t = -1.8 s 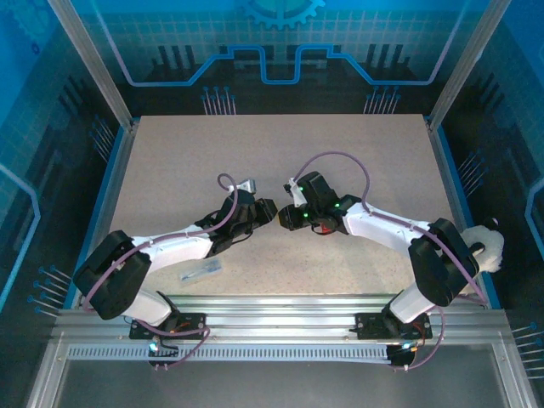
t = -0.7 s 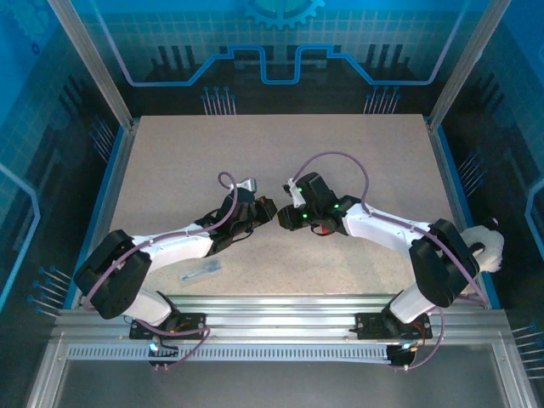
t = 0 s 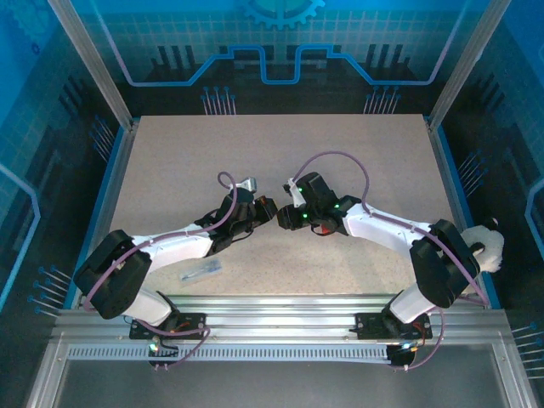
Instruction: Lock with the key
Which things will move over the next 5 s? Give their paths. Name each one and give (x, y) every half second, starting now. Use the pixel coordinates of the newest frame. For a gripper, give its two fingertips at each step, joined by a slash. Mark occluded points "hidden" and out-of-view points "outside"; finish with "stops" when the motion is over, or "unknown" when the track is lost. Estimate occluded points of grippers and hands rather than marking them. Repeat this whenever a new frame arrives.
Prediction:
robot's left gripper: (275, 205)/(275, 205) (276, 204)/(276, 204) (276, 205)/(276, 205) (276, 206)/(276, 206) (275, 205)/(275, 205) (269, 203)/(272, 202) (243, 201)/(254, 195) (225, 208)/(247, 203) (224, 204)/(248, 200) (236, 202)/(255, 197) (239, 203)/(255, 200)
robot's right gripper: (280, 218)/(286, 216) (278, 220)/(286, 217) (278, 220)/(284, 219) (278, 220)/(282, 219) (278, 219)/(279, 219) (277, 217)/(278, 217) (280, 219)/(280, 218) (272, 226)/(272, 226) (270, 224)/(271, 224) (273, 227)/(273, 227) (271, 232)/(271, 232)

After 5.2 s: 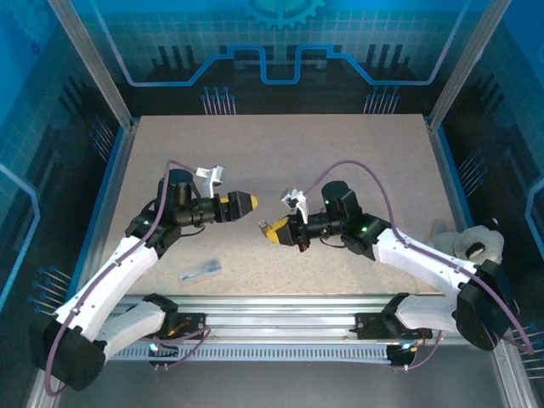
brass padlock with keys: (265, 229) (263, 231) (262, 234) (260, 237) (259, 239) stops
robot's left gripper: (241, 204)/(256, 202) (243, 217)/(255, 215) (248, 224)/(258, 223) (251, 230)/(257, 230) (253, 232)/(257, 232) (254, 233)/(256, 233) stops
robot's right gripper: (270, 234)/(270, 233) (268, 238)/(268, 237) (265, 240)/(265, 240) (264, 240)/(264, 240) (263, 242)/(263, 242) stops

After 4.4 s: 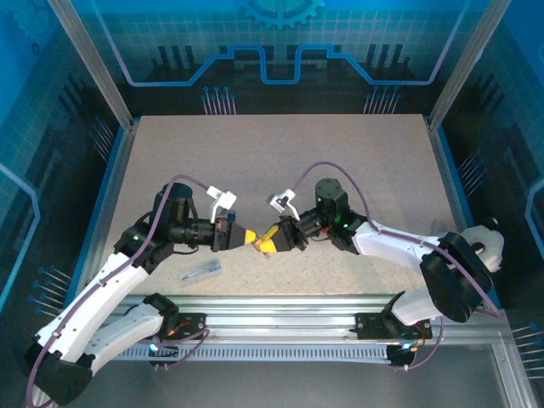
brass padlock with keys: (258, 245) (259, 243) (261, 241) (264, 240) (266, 240) (267, 239) (269, 238) (270, 237) stops
robot's left gripper: (254, 236)/(254, 236) (256, 236)/(256, 236) (258, 233)/(258, 233) (259, 233)/(259, 233) (262, 233)/(262, 233) (264, 233)/(264, 233) (265, 233)/(265, 233) stops
robot's right gripper: (262, 247)/(262, 247) (264, 246)/(264, 246) (266, 241)/(266, 241) (267, 239)/(267, 239) (270, 239)/(270, 239) (273, 237)/(273, 237) (274, 236)/(274, 236) stops

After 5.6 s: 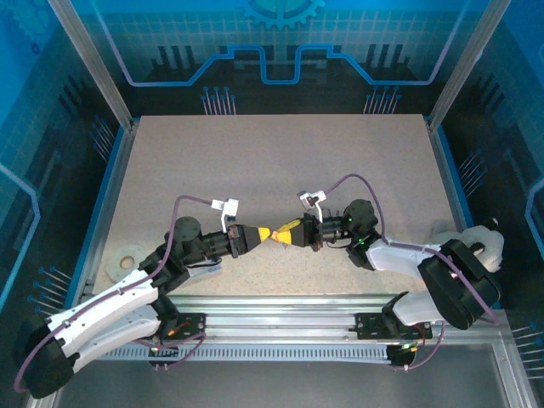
brass padlock with keys: (274, 235) (275, 235) (274, 234) (274, 233) (274, 234) (274, 233) (274, 230) (275, 225) (274, 220) (271, 217) (269, 215)
robot's left gripper: (270, 233)/(270, 233) (270, 232)/(270, 232) (271, 233)/(271, 233) (270, 230)/(270, 230) (270, 233)/(270, 233) (270, 232)/(270, 232) (271, 230)/(271, 230) (273, 222)/(273, 222) (273, 218)/(273, 218) (271, 214)/(271, 214) (269, 213)/(269, 213)
robot's right gripper: (278, 234)/(278, 234) (279, 232)/(279, 232) (279, 232)/(279, 232) (278, 230)/(278, 230) (279, 232)/(279, 232) (279, 232)/(278, 232) (278, 231)/(278, 231) (278, 225)/(278, 225) (279, 220)/(279, 220) (277, 215)/(277, 215) (274, 214)/(274, 214)

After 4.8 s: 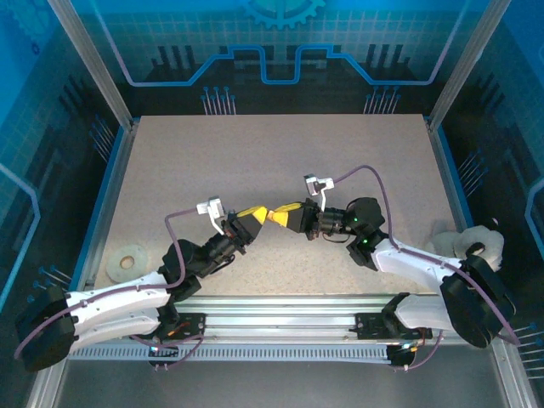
brass padlock with keys: (269, 215) (269, 215) (269, 221) (269, 227) (270, 226) (271, 223) (270, 225) (269, 231) (268, 236) (267, 240) (265, 244)
robot's left gripper: (269, 213)/(269, 213) (269, 213)/(269, 213) (266, 221)/(266, 221) (267, 223)/(267, 223) (267, 233)/(273, 239) (248, 239)/(260, 248) (237, 227)/(252, 235) (248, 229)/(259, 235) (248, 224)/(255, 228) (253, 236)/(258, 238) (255, 238)/(259, 239)
robot's right gripper: (274, 214)/(274, 214) (274, 214)/(274, 214) (272, 222)/(272, 222) (273, 225)/(273, 225) (275, 232)/(275, 232) (279, 220)/(279, 220) (279, 226)/(279, 226) (276, 231)/(276, 231) (274, 237)/(274, 237) (272, 240)/(272, 240) (271, 243)/(271, 243)

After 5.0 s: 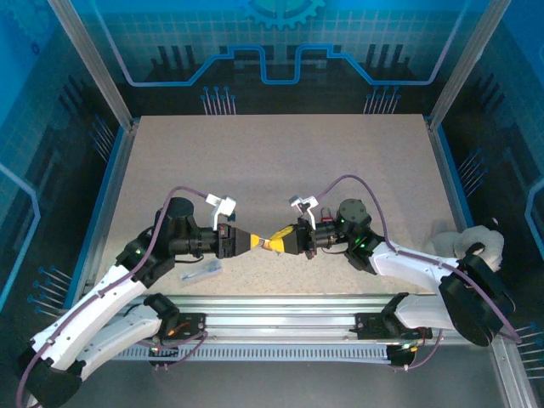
brass padlock with keys: (265, 244) (265, 245) (265, 246) (264, 246) (263, 247) (261, 247) (261, 245) (260, 243) (260, 241) (265, 235) (270, 229)
robot's left gripper: (255, 238)/(259, 239) (255, 240)/(258, 242) (257, 241)/(259, 243) (258, 242)/(259, 242) (257, 242)/(257, 242) (257, 243)/(257, 243) (256, 239)/(256, 239) (254, 236)/(254, 236) (252, 236)/(252, 236) (252, 233)/(252, 233) (260, 224)/(260, 224)
robot's right gripper: (271, 243)/(271, 243) (271, 244)/(271, 244) (271, 244)/(271, 244) (271, 245)/(271, 245) (269, 244)/(269, 244) (265, 245)/(265, 245) (263, 242)/(263, 242) (265, 238)/(265, 238) (274, 234)/(271, 228) (289, 220)/(297, 207) (301, 224)/(313, 213)

